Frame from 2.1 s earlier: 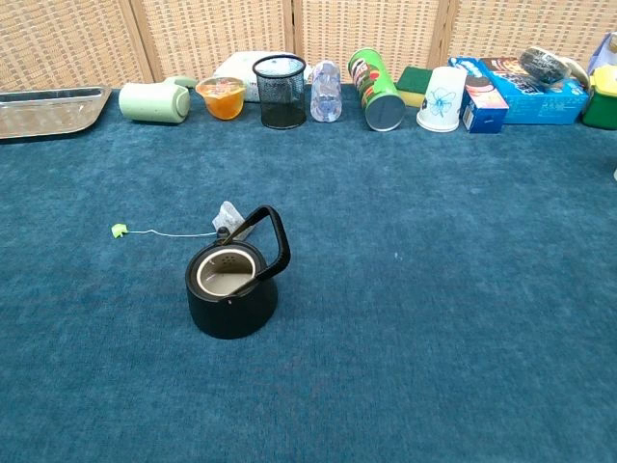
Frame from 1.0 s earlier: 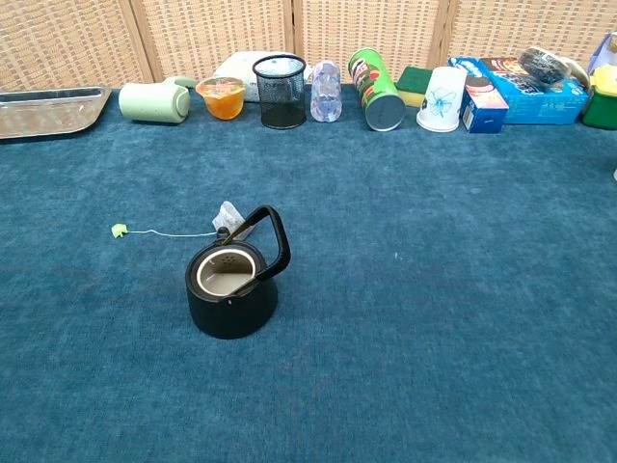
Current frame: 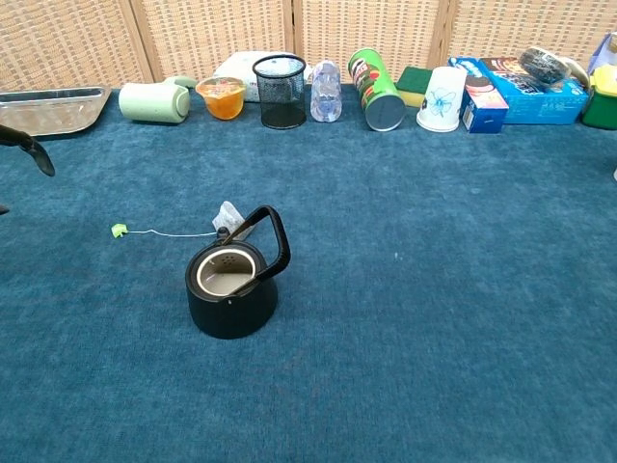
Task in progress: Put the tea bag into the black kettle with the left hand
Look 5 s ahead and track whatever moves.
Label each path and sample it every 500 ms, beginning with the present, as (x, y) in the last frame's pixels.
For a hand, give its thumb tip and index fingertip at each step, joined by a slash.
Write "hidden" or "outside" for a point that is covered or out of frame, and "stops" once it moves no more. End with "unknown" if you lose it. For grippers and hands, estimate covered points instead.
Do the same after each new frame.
left robot hand: (8, 210)/(52, 175) (36, 211)/(55, 197) (68, 220)/(83, 207) (99, 230)/(113, 219) (119, 233)/(125, 227) (115, 232)/(122, 225) (116, 233)/(124, 226) (113, 234)/(121, 227) (120, 238)/(123, 230) (119, 238)/(120, 229) (119, 234)/(116, 223)

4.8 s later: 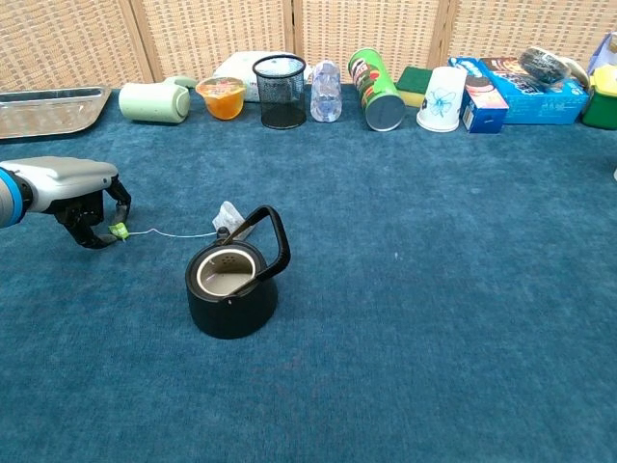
white tea bag with green tag: (231, 223) (231, 223) (231, 223) (221, 222) (163, 226) (168, 207) (165, 215) (203, 232) (238, 253) (221, 273) (221, 275)
left robot hand: (118, 237)/(116, 227) (121, 229)/(118, 218) (118, 208)/(115, 199) (104, 169)/(101, 156) (104, 114)/(100, 99) (92, 85)/(87, 68) (141, 69)/(137, 50) (161, 84)/(159, 64) (174, 105)/(174, 86) (174, 150)/(176, 133) (173, 190)/(175, 173)

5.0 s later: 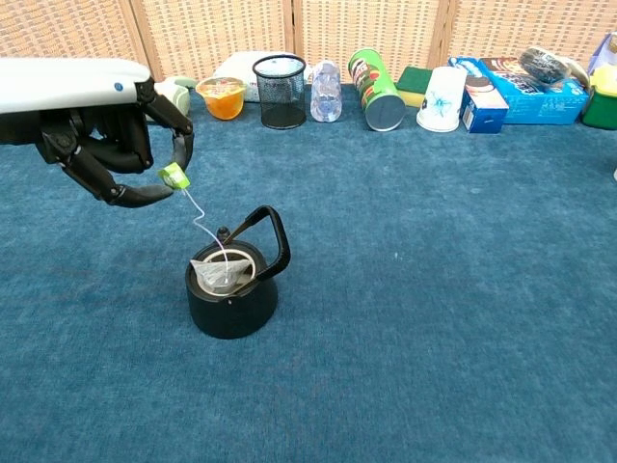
left robot hand: (173, 190)/(175, 173) (129, 206)/(130, 191) (92, 235)/(123, 205) (76, 246)/(146, 213) (86, 241)/(175, 228) (112, 253)/(200, 257) (140, 271)/(216, 276) (163, 277)/(230, 285) (162, 248)/(231, 250) (170, 262)/(236, 264) (180, 273)/(243, 276)

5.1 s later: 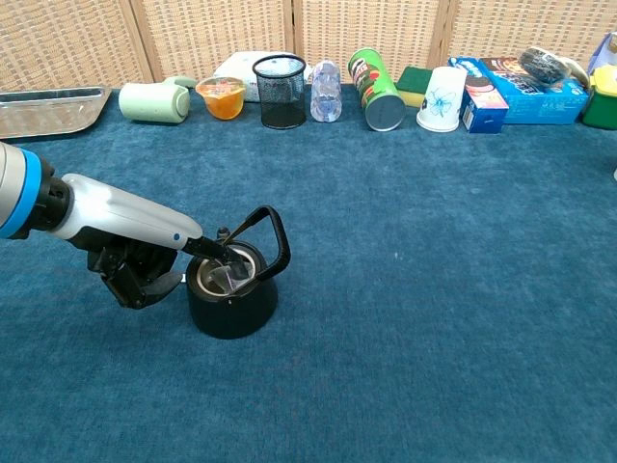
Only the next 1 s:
left robot hand: (182, 275)/(245, 278) (169, 245)/(241, 245) (59, 203)/(149, 161)

